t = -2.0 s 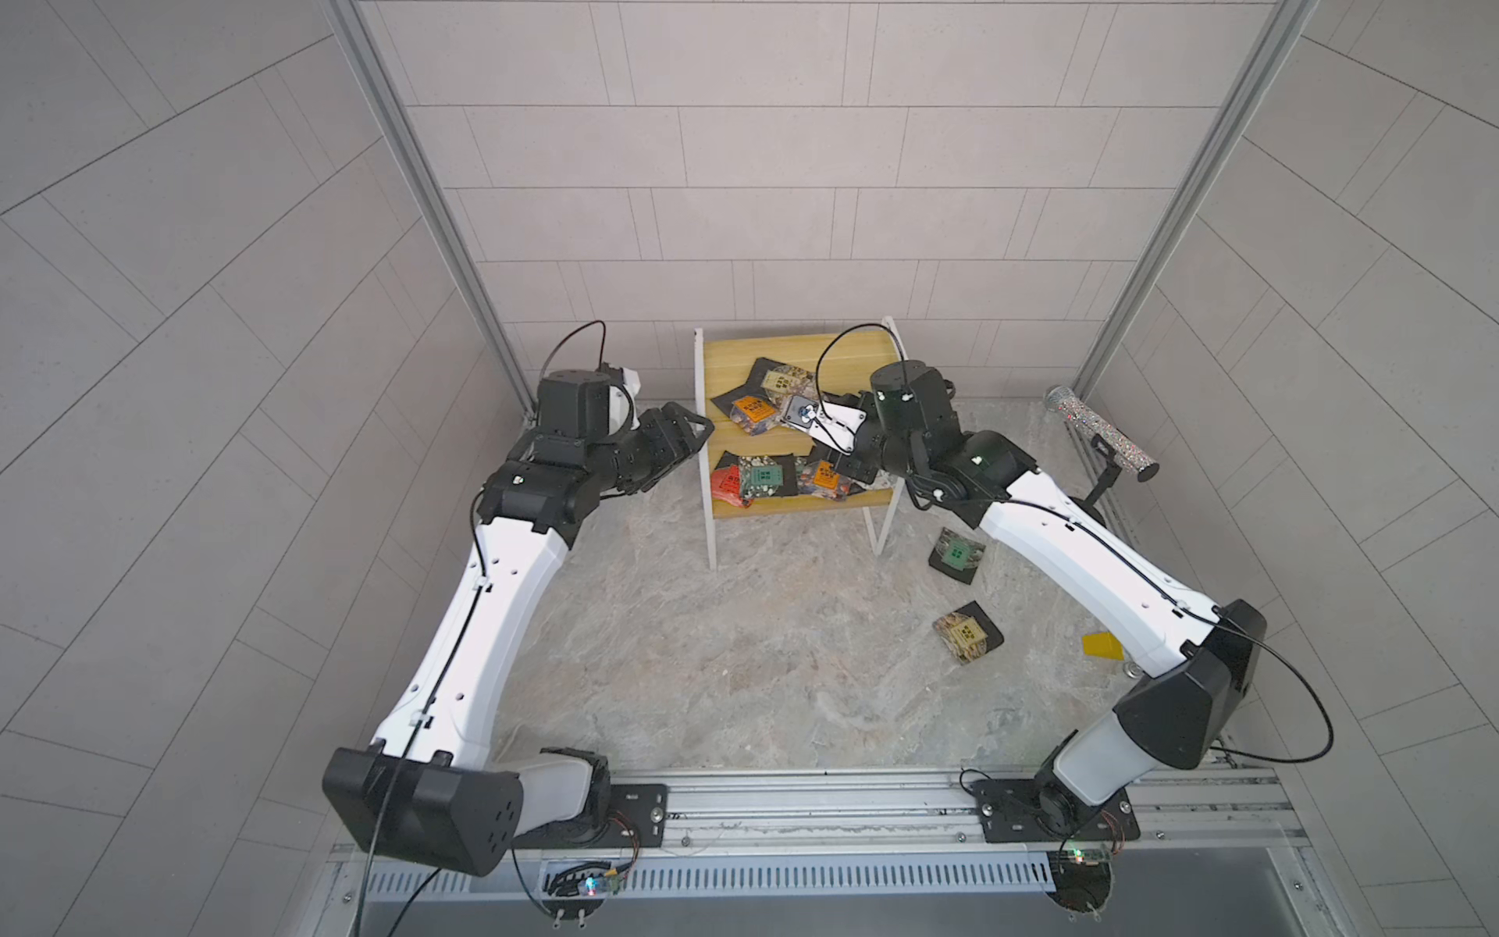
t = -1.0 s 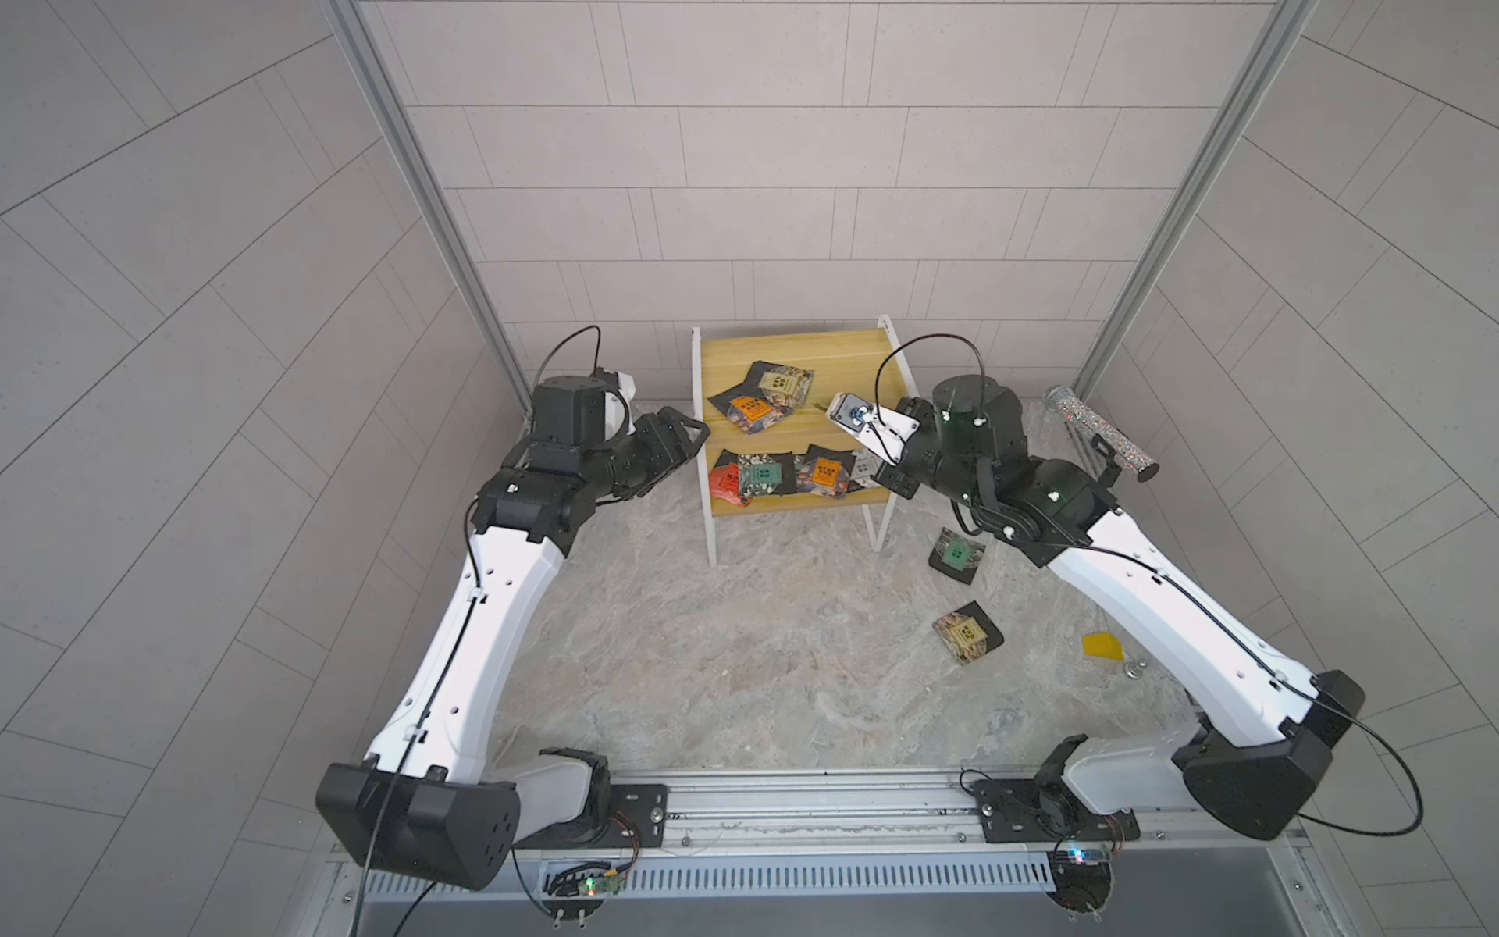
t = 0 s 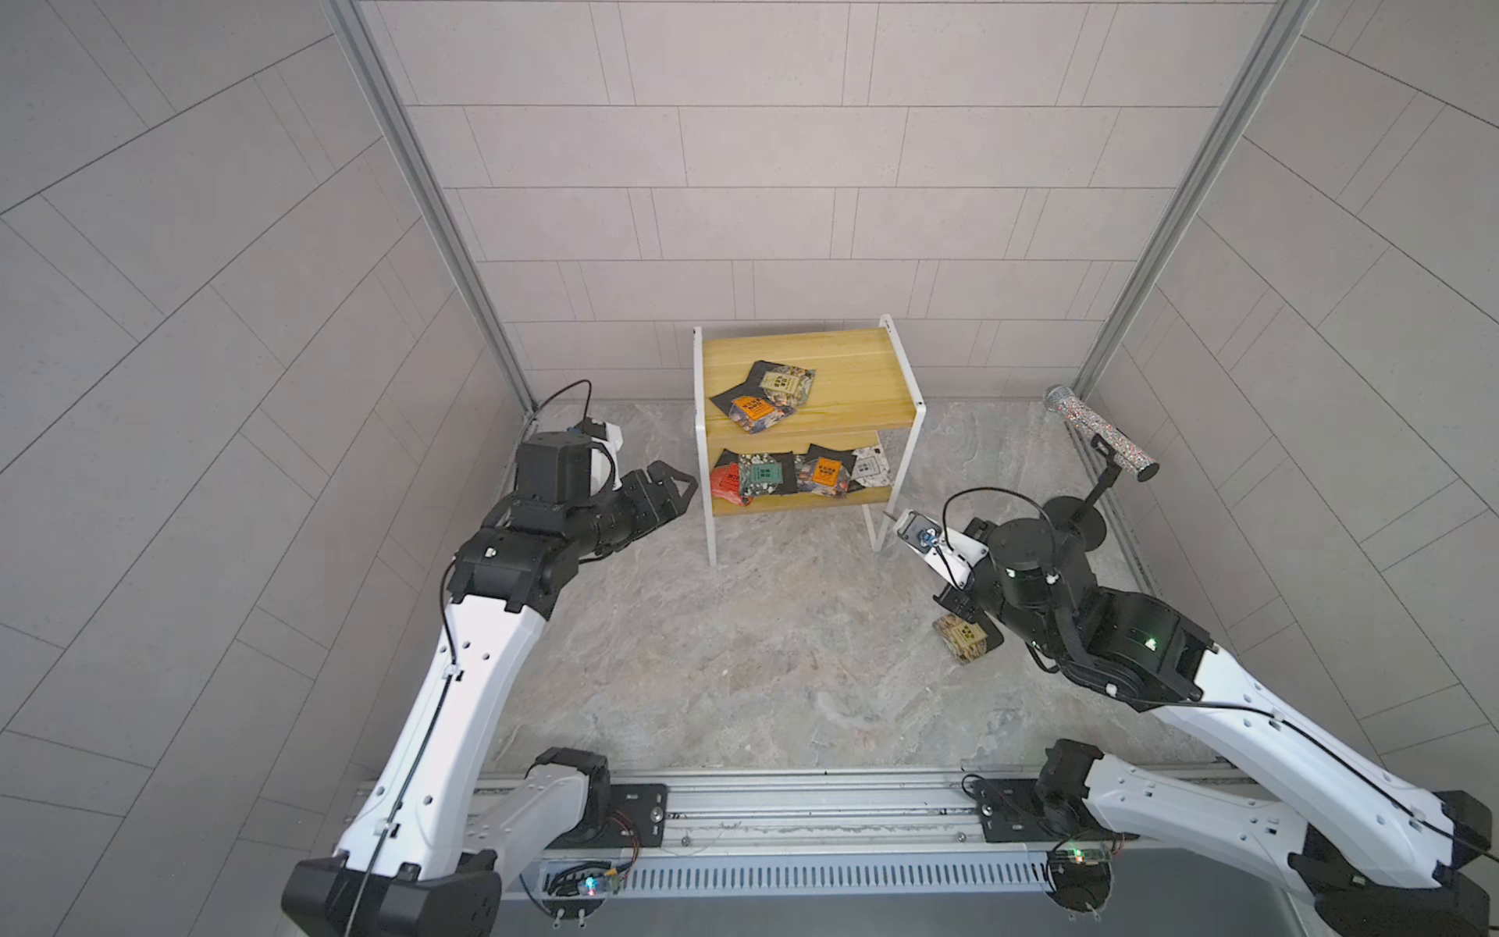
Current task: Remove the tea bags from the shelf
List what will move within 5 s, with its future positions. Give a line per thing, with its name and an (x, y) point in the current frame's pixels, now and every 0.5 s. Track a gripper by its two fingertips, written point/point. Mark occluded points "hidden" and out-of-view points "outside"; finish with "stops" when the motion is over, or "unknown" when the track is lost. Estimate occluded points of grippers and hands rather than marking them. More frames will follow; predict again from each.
pink-label tea bag: (911, 527) hidden hidden hidden hidden hidden (876, 642) stops
left gripper: (698, 480)/(689, 487) (696, 536)/(687, 543) (696, 558)/(686, 565) (696, 560)/(686, 567) (698, 560)/(689, 567) (697, 555)/(688, 562) (696, 542)/(687, 549) (695, 506)/(685, 513) (694, 458)/(685, 467) (698, 429)/(689, 436) (696, 426)/(686, 433)
right gripper: (921, 543)/(918, 548) (904, 579)/(902, 583) (888, 597)/(885, 602) (878, 616)/(876, 621) (871, 642)/(867, 647) (872, 634)/(857, 651) (866, 613)/(850, 640) (857, 558)/(839, 592) (829, 487)/(807, 519) (775, 443)/(759, 473) (752, 429)/(742, 461)

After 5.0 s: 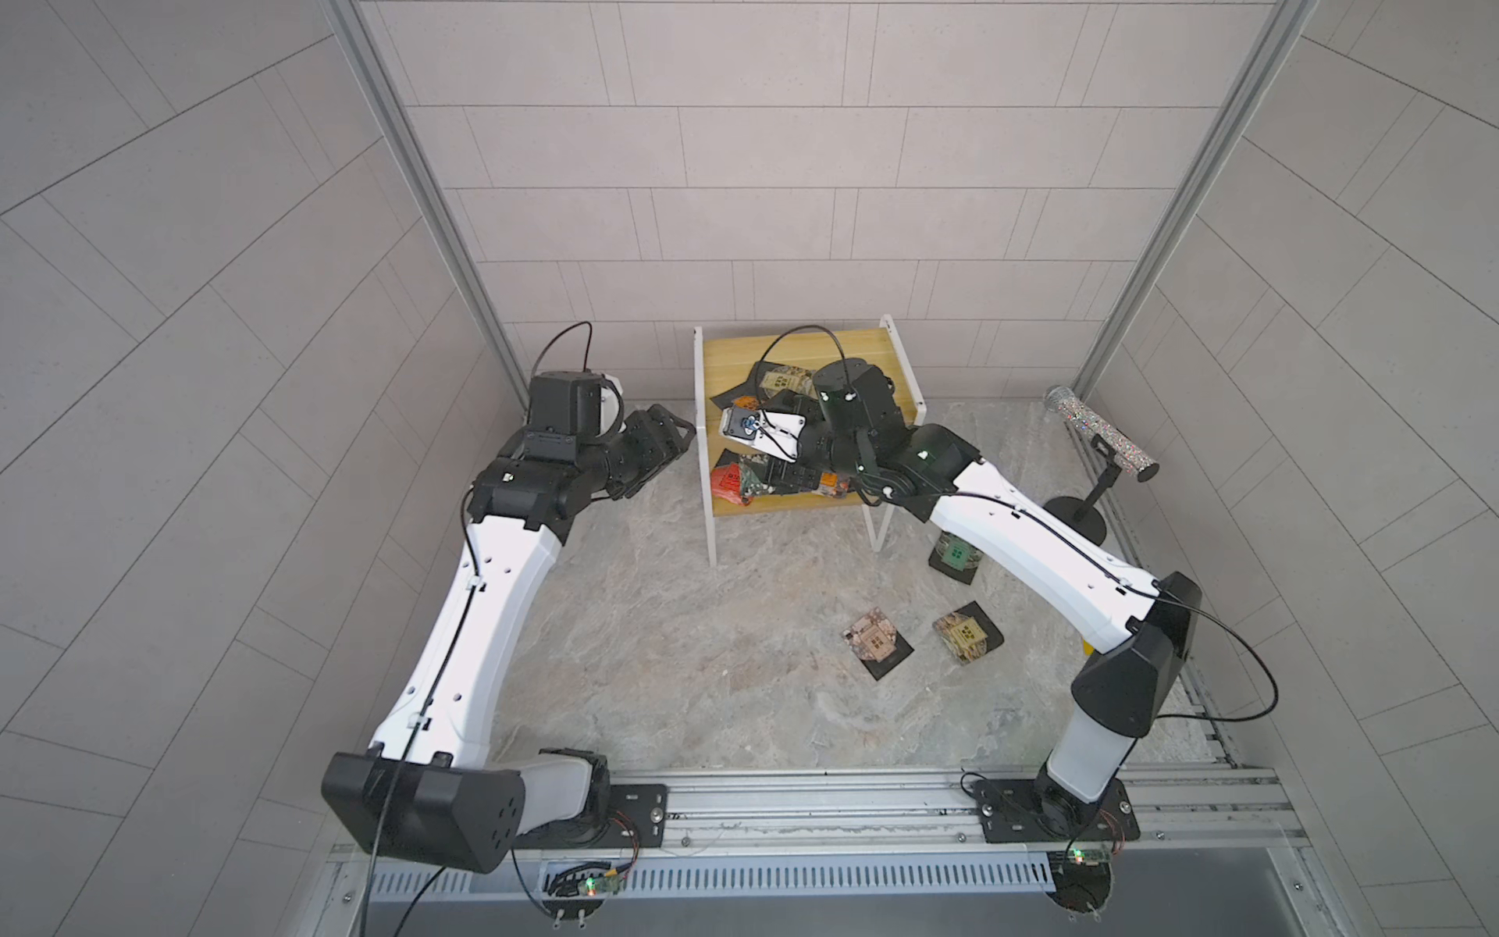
orange-label tea bag: (749, 408) (747, 405) (745, 404) (748, 404) (754, 405) (761, 406) (768, 407) (780, 456) (803, 559) (802, 610) hidden
left gripper: (696, 426)/(686, 433) (696, 426)/(686, 433) (694, 426)/(685, 433) (692, 427)/(683, 434) (690, 430)/(681, 437) (688, 436)/(678, 443) (685, 448)/(676, 455) (686, 472)/(677, 479) (686, 516)/(677, 523) (686, 540)/(677, 547) (686, 545)/(677, 552)
right gripper: (752, 429)/(742, 461) (752, 422)/(747, 450) (754, 422)/(751, 438) (758, 421)/(756, 429) (769, 418)/(766, 425) (780, 415)/(778, 422) (790, 416)/(788, 423) (803, 466)/(801, 473) (820, 572)/(818, 577) (814, 622)/(812, 627) (797, 645)/(795, 649)

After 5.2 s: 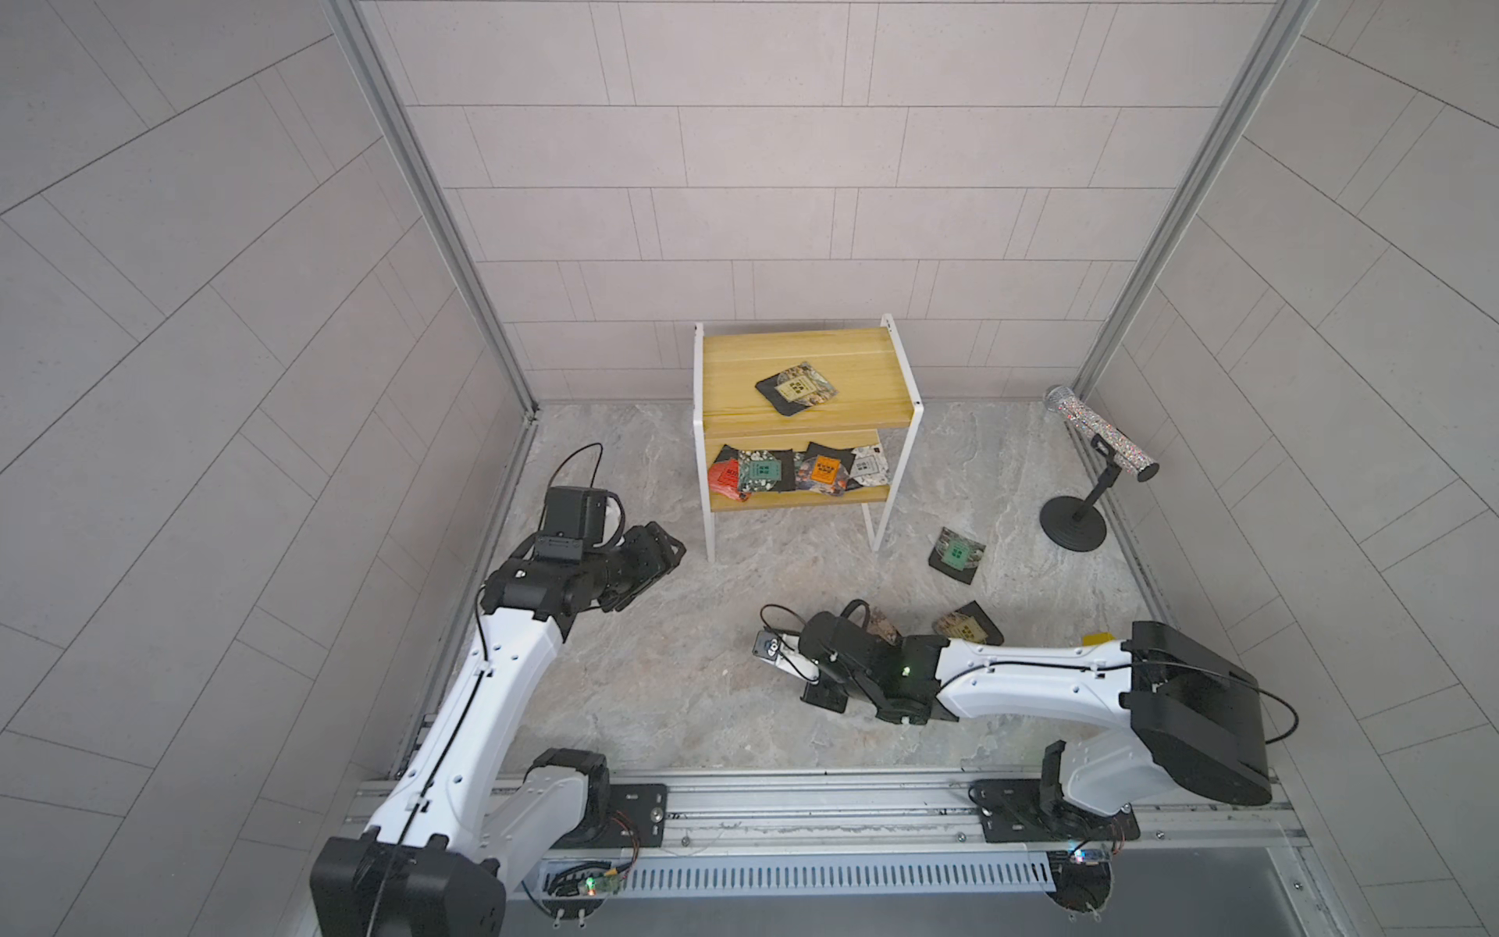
left gripper: (686, 546)/(677, 553) (686, 542)/(677, 549) (687, 522)/(678, 529) (688, 502)/(679, 509) (691, 478)/(681, 485) stops
right gripper: (792, 656)/(789, 661) (796, 649)/(785, 673) (804, 615)/(788, 640) (812, 580)/(790, 608) (817, 522)/(793, 551) (805, 455)/(785, 489) (782, 412)/(768, 452) (787, 410)/(780, 447) (798, 414)/(791, 454) (797, 410)/(790, 451) (793, 408)/(786, 443)

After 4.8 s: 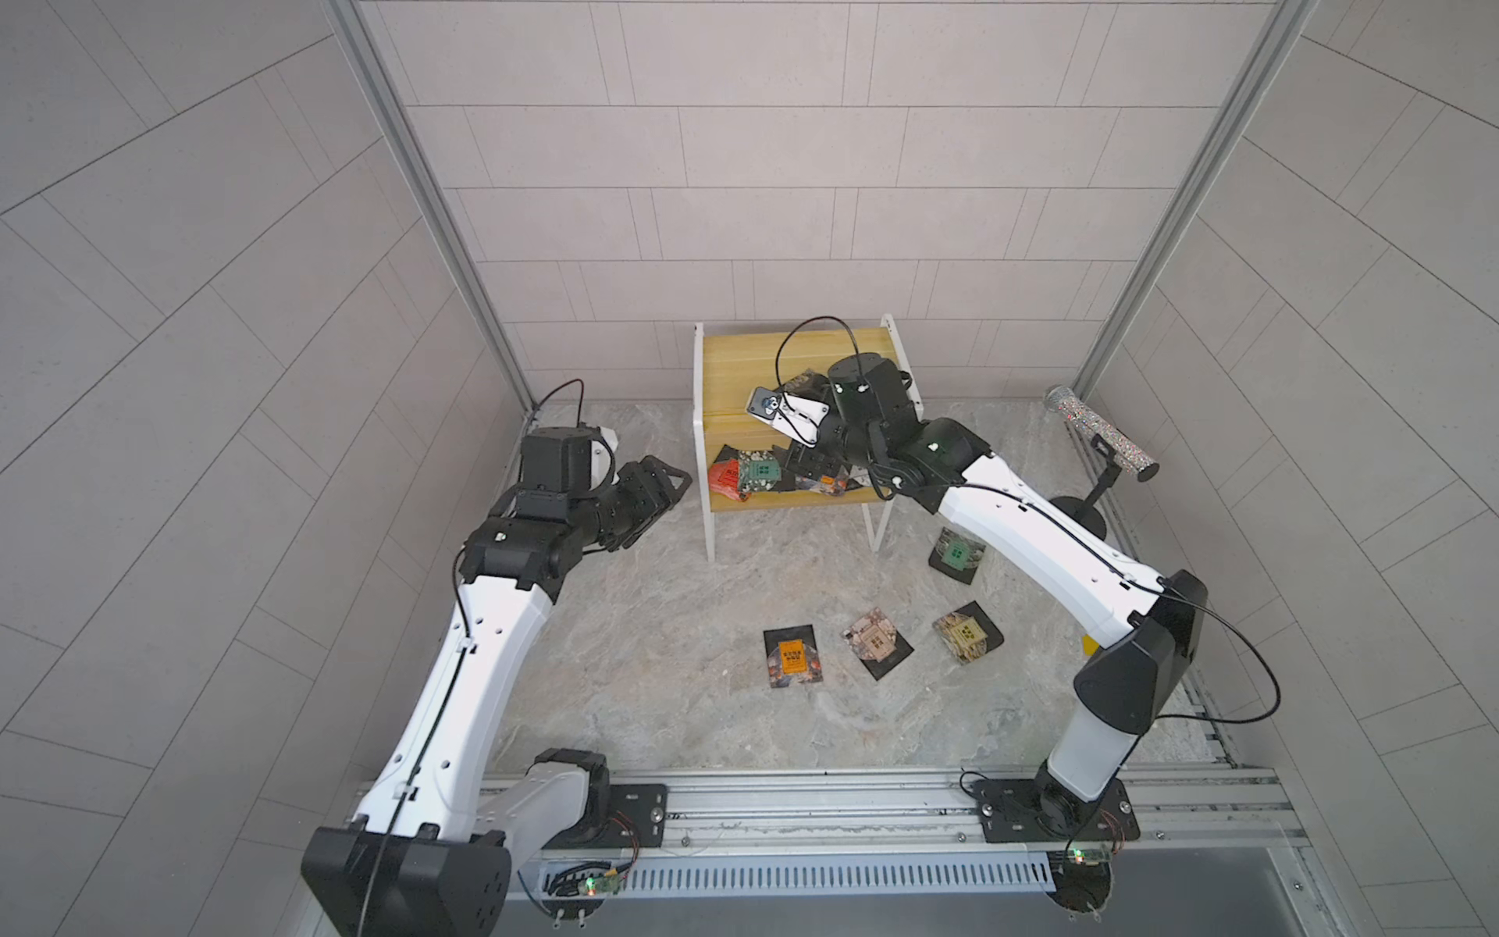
yellow-label tea bag: (803, 394) (809, 400) (817, 410) (818, 409) (820, 407) (821, 404) (820, 406) (817, 412) (881, 410) (965, 468) hidden
left gripper: (693, 476)/(684, 483) (694, 476)/(685, 483) (696, 476)/(686, 483) (696, 478)/(686, 485) (695, 480)/(686, 487) (694, 480)/(684, 487) (693, 481)/(684, 488) (693, 483)/(684, 490) (693, 490)/(684, 497) (700, 506)/(691, 513) (705, 520)/(693, 527)
right gripper: (792, 408)/(785, 445) (798, 413)/(792, 447) (806, 419)/(801, 452) (809, 422)/(806, 451) (813, 424)/(809, 443) (816, 422)/(813, 433) (819, 424)/(817, 431) (822, 429)/(820, 436) (890, 431)/(888, 438) (972, 490)/(970, 494) (977, 483)/(972, 485)

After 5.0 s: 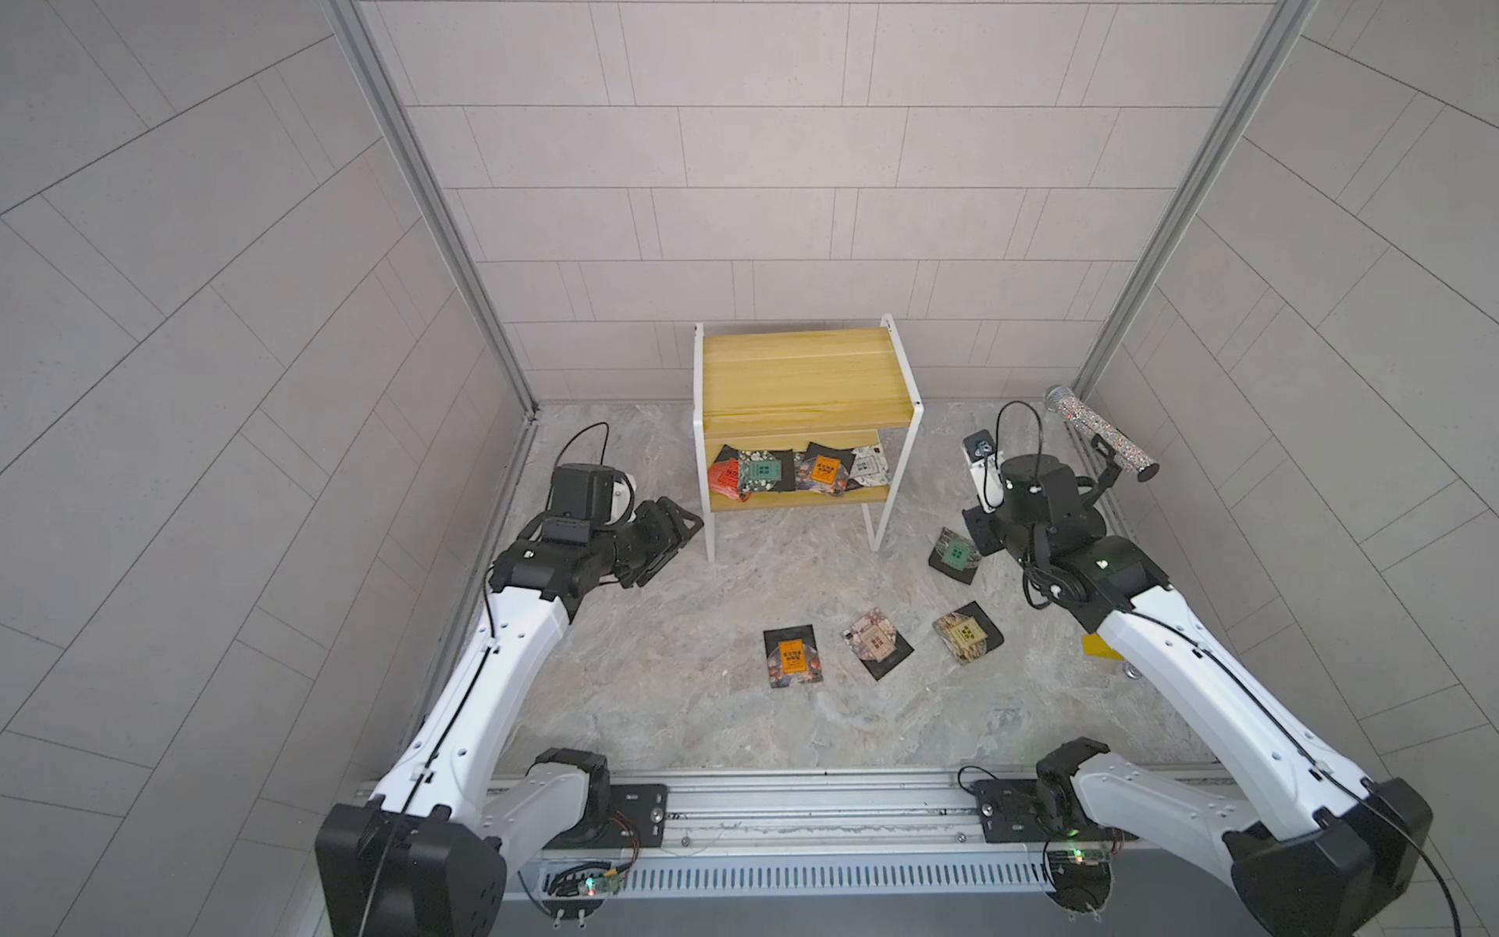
left gripper: (705, 520)/(693, 527) (705, 527)/(693, 534) (703, 529)/(693, 536) (703, 532)/(693, 539) (703, 532)/(693, 539) (700, 534)/(691, 541) (722, 538)/(711, 544) (742, 542)/(730, 547) (755, 545)/(743, 550) stops
right gripper: (977, 483)/(972, 485) (960, 464)/(956, 466) (945, 465)/(941, 468) (934, 471)/(930, 473) (942, 476)/(918, 476) (960, 454)/(939, 461) (954, 446)/(938, 456) (943, 438)/(931, 450) (920, 432)/(909, 443) (892, 436)/(883, 446) (873, 446)/(866, 457)

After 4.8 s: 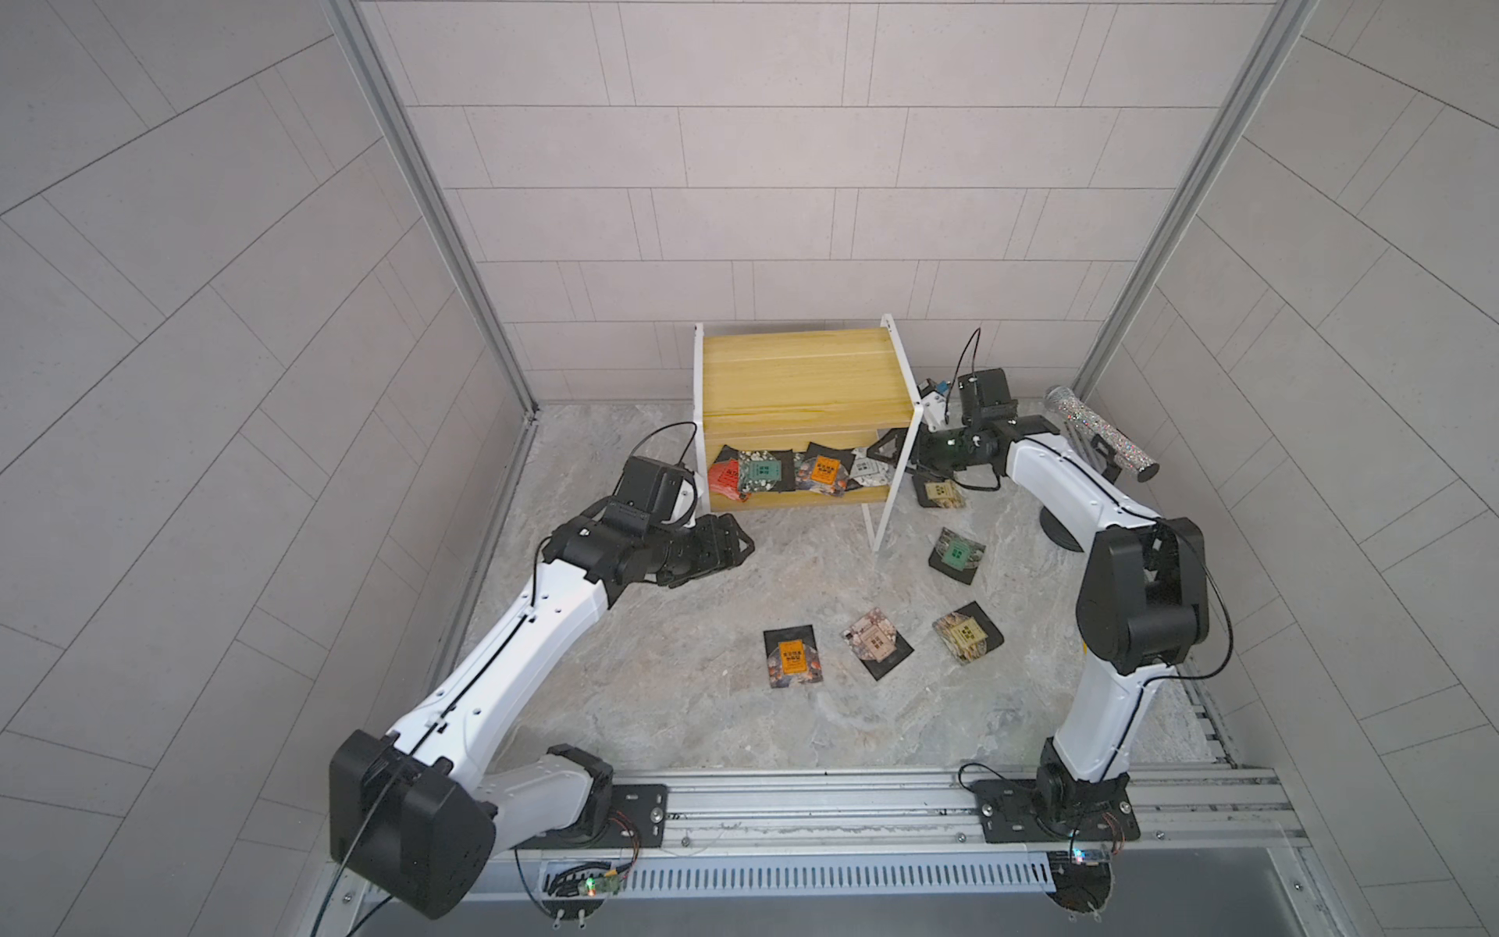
white-label tea bag: (869, 466) (869, 466) (874, 461) (882, 455) (901, 450) (954, 456) (935, 528) (875, 597) (817, 616) (809, 603) (790, 600)
left gripper: (757, 543)/(745, 548) (757, 543)/(745, 548) (757, 543)/(745, 548) (757, 543)/(745, 548) (754, 544)/(742, 548) (750, 547)/(739, 552) (754, 566)/(742, 571) (774, 591)/(762, 595) (800, 610)/(789, 615) (796, 613)/(789, 620) (772, 610)/(770, 615)
right gripper: (876, 443)/(867, 454) (869, 452)/(864, 461) (879, 452)/(877, 456) (895, 445)/(893, 450) (917, 434)/(914, 438) (967, 439)/(964, 444) (947, 513)/(946, 520) (886, 581)/(886, 587) (827, 598)/(827, 603) (820, 586)/(819, 594) (835, 571)/(835, 581)

